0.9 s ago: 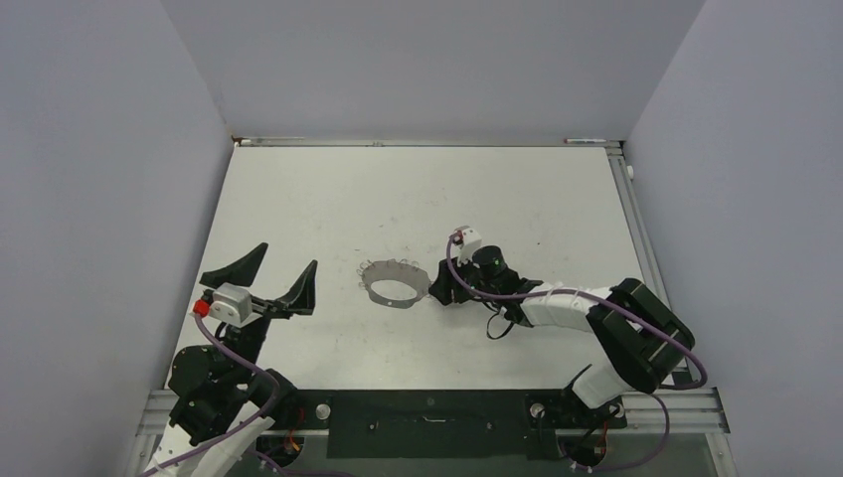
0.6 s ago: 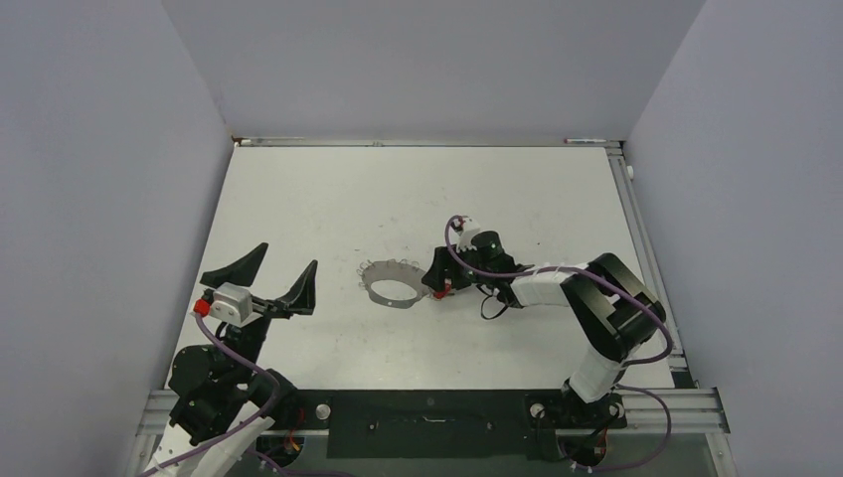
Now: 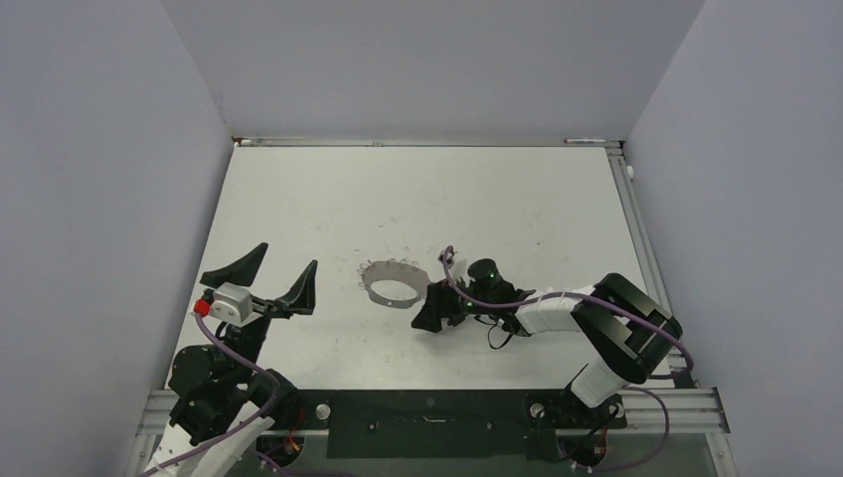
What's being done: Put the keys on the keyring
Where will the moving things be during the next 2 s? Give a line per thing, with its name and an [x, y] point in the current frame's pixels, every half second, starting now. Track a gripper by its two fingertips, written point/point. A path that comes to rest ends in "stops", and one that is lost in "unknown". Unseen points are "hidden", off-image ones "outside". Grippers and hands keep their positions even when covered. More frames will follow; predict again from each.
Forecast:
robot's right gripper: [412, 324]/[430, 314] [401, 309]/[420, 294] [452, 249]/[488, 233] [473, 250]/[510, 241] [472, 249]/[509, 240]

